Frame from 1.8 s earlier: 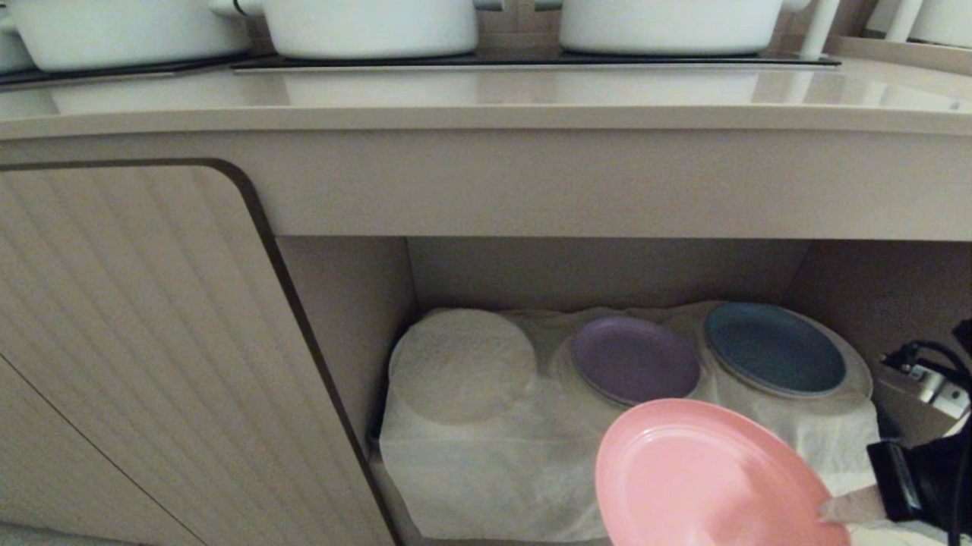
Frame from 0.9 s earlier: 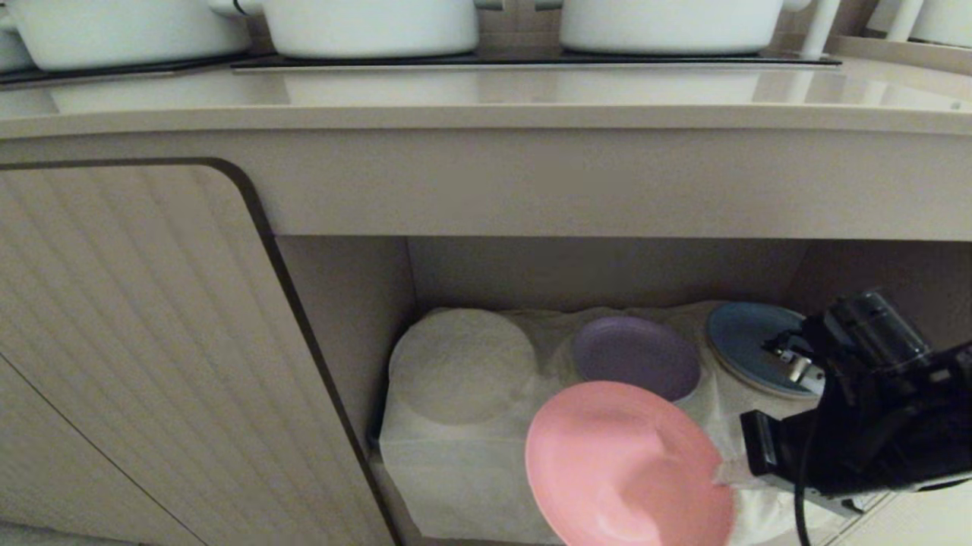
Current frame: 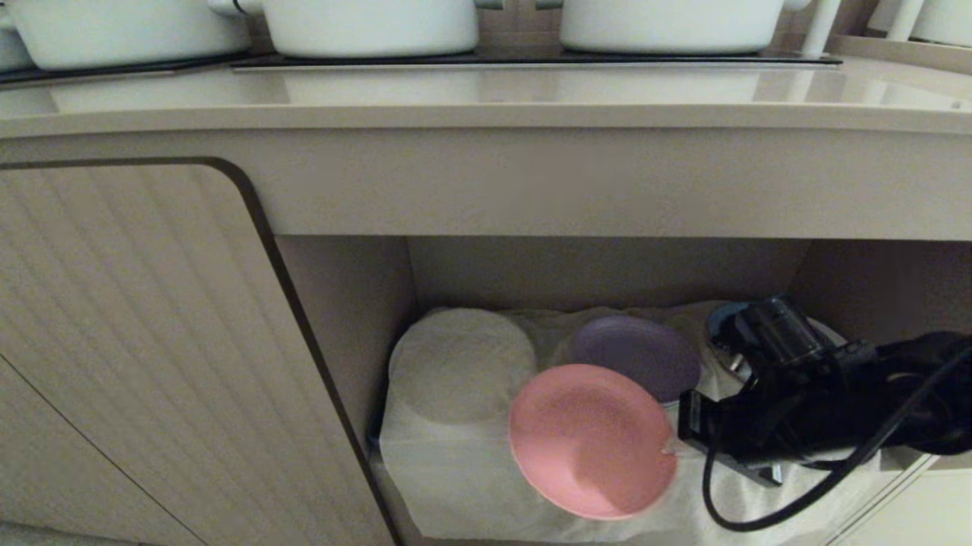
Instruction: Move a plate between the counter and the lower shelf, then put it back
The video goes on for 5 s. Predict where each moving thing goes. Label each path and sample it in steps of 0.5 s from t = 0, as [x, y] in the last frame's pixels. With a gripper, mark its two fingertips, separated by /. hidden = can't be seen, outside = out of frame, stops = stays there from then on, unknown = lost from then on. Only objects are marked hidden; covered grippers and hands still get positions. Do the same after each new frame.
pink plate: [594, 441] [564, 409] [533, 406] [513, 390] [494, 374] [480, 368] [471, 370] stops
robot's right gripper: [671, 454]/[675, 456] [638, 422]/[642, 424] [604, 419]/[608, 421] [580, 406]/[583, 408] [557, 387]/[560, 389] [539, 383]/[542, 385] [530, 385]/[533, 387] [533, 390]/[537, 392] [529, 383]/[532, 385] stops

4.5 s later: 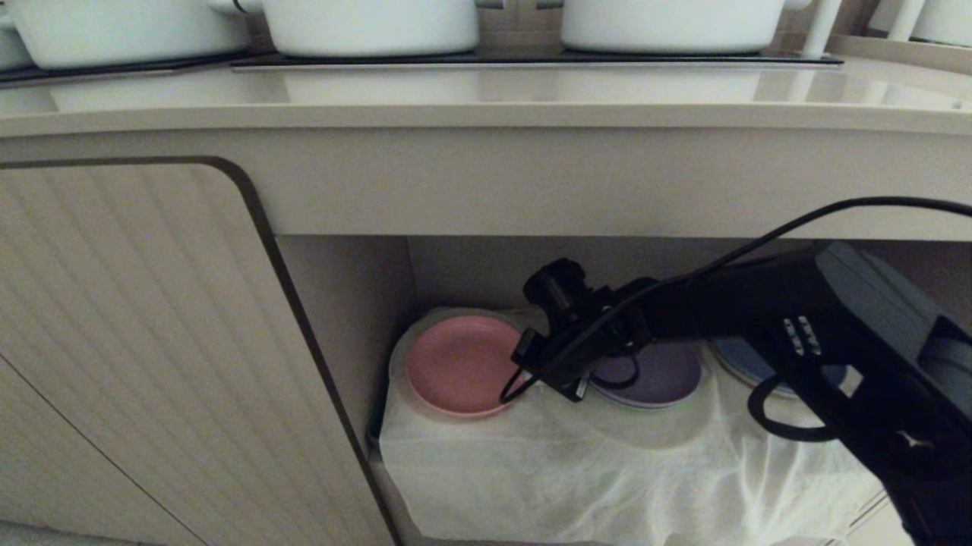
robot's right gripper: [525, 379]/[529, 381] [525, 382]/[528, 383] [525, 384]/[528, 386] [517, 378]/[535, 390] [506, 373]/[547, 398] [507, 375]/[557, 407] [511, 376]/[565, 411] [509, 388]/[568, 426] [506, 399]/[567, 443] [524, 445]/[595, 490] [559, 496]/[640, 534]

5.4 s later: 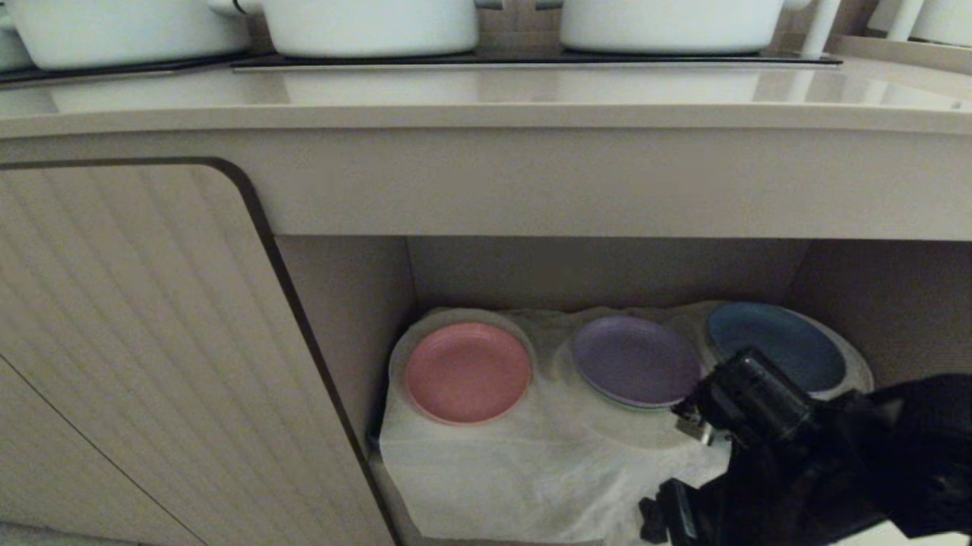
robot's right gripper: outside outside outside [786, 492]/[789, 494] [872, 444]/[875, 445] [963, 438]/[967, 438] outside outside stops

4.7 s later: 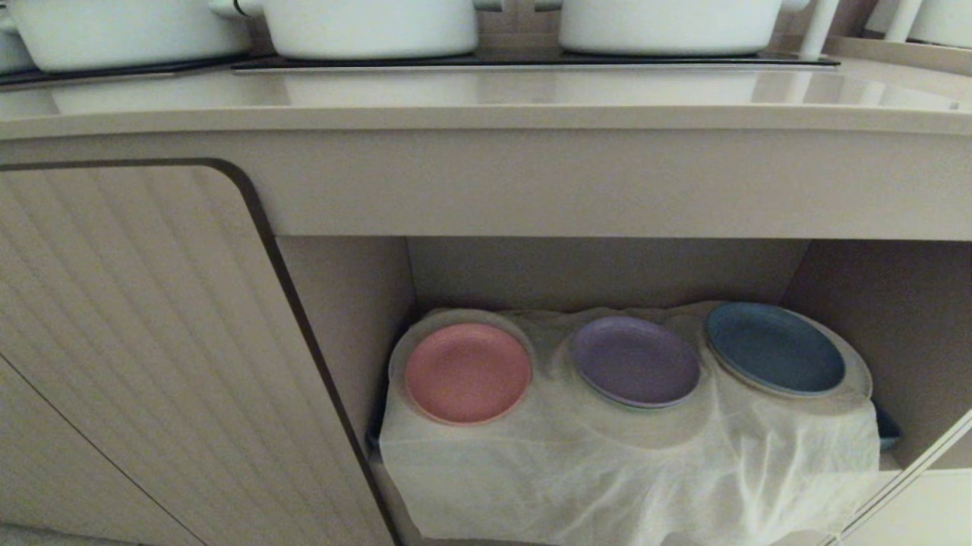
pink plate: [468, 372] [477, 373] [486, 374] [496, 375] [511, 375] [526, 375] [535, 375] stops

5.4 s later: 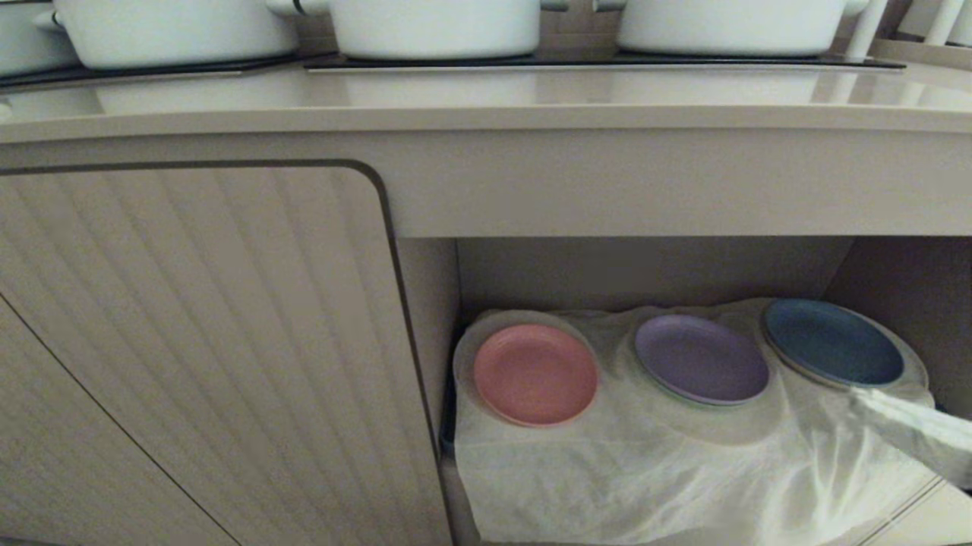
robot's right gripper: [841, 409]/[843, 407] [691, 473]/[692, 470] [611, 449]/[612, 447] [573, 400]/[575, 399] [569, 382]/[571, 382] [584, 366]/[586, 366] [580, 346]/[582, 346] [575, 350]/[588, 355] [573, 350]/[612, 365] [566, 356]/[615, 369] [556, 354]/[607, 367]

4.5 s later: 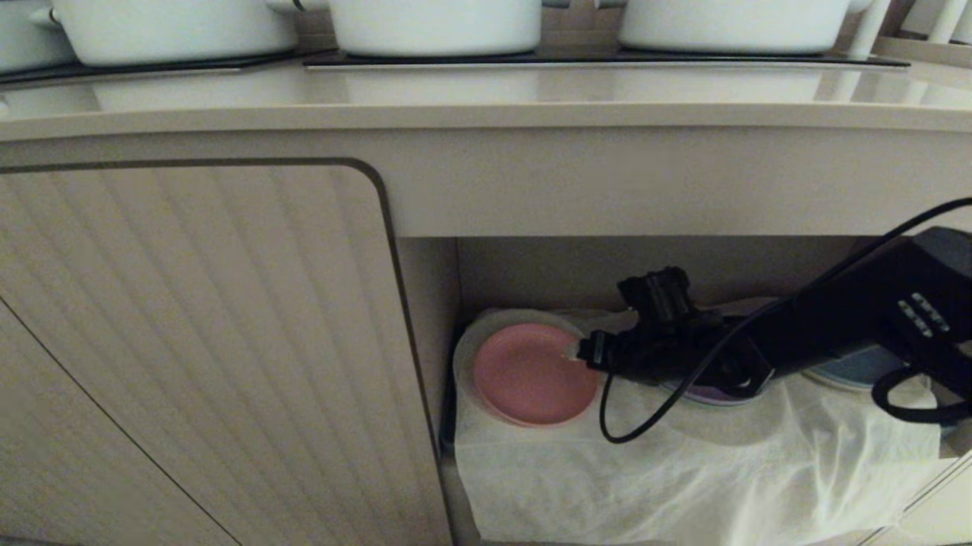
pink plate: [535, 375] [535, 375] [535, 375] [535, 375] [535, 375] [525, 373] [516, 373] [522, 383] [535, 396] [550, 411] [573, 440]
robot's right gripper: [566, 356]/[614, 369] [555, 354]/[606, 368] [550, 369]/[603, 380] [549, 365]/[604, 376] [545, 359]/[599, 370] [557, 361]/[584, 367] [569, 367]/[571, 368] [578, 381]/[580, 381] [596, 394]/[598, 394] [613, 402]/[615, 402] [641, 428]/[644, 428]

